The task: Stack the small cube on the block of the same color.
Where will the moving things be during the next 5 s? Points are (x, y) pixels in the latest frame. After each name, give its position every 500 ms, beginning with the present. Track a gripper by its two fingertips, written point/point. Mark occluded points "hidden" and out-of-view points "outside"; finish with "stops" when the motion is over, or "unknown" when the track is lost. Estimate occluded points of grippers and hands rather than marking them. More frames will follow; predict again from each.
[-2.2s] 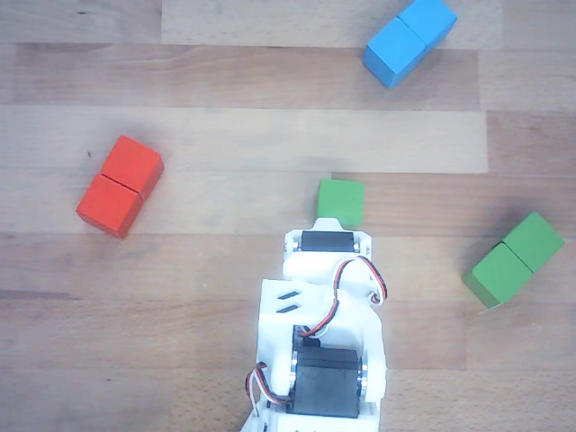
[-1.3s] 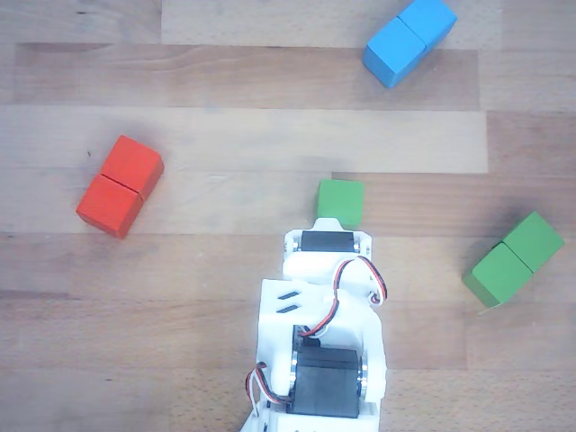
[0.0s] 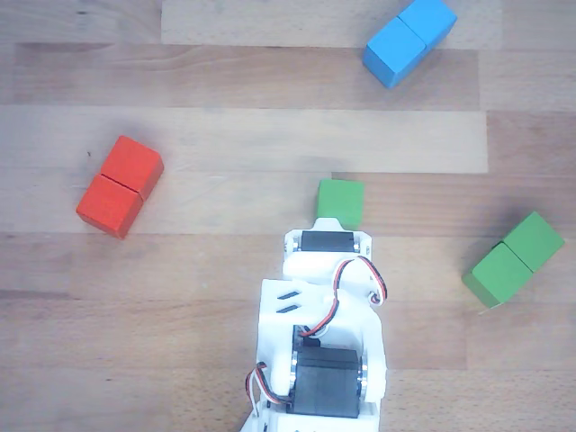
white robot gripper: (328, 220)/(328, 232) (328, 220)/(328, 232) (328, 220)/(328, 232) (328, 214)/(328, 226) (335, 177)/(335, 192) (341, 149)/(339, 176) (343, 165)/(341, 219) (348, 170)/(344, 224) (353, 175)/(347, 229) (353, 185)/(347, 239) (350, 188)/(345, 244)

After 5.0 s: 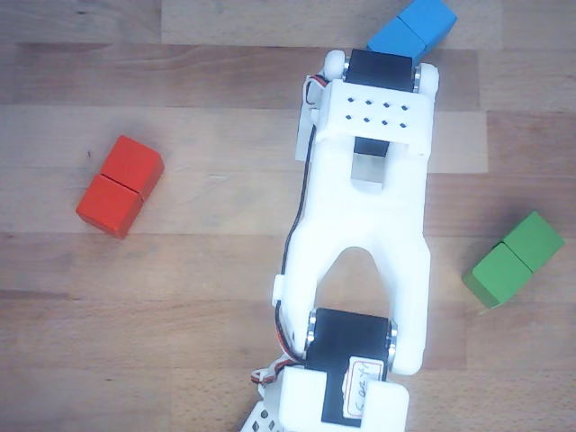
white robot gripper: (350, 188)/(345, 244) (348, 189)/(343, 247) (349, 187)/(344, 238) (349, 184)/(345, 230) (357, 180)/(352, 223) (410, 173)/(397, 215) (485, 179)/(461, 215) (514, 204)/(485, 236) (543, 229)/(508, 257) stops

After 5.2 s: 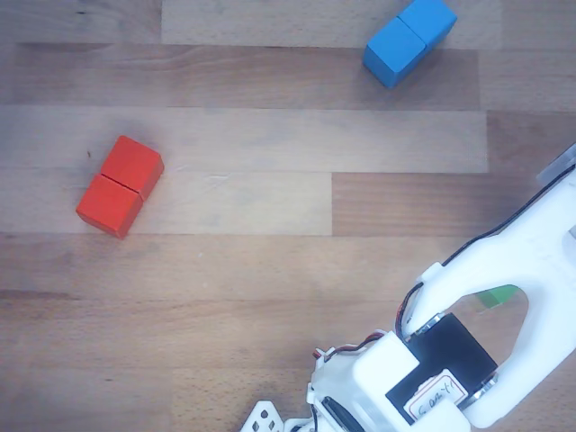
white robot gripper: (544, 226)/(510, 253) (547, 227)/(510, 256) (549, 229)/(510, 260) (529, 180)/(493, 222) (475, 57)/(453, 123) (393, 75)/(383, 131) (317, 151)/(318, 184) (313, 202)/(314, 217) (316, 218)/(317, 231) (325, 220)/(325, 232) (331, 220)/(330, 233)

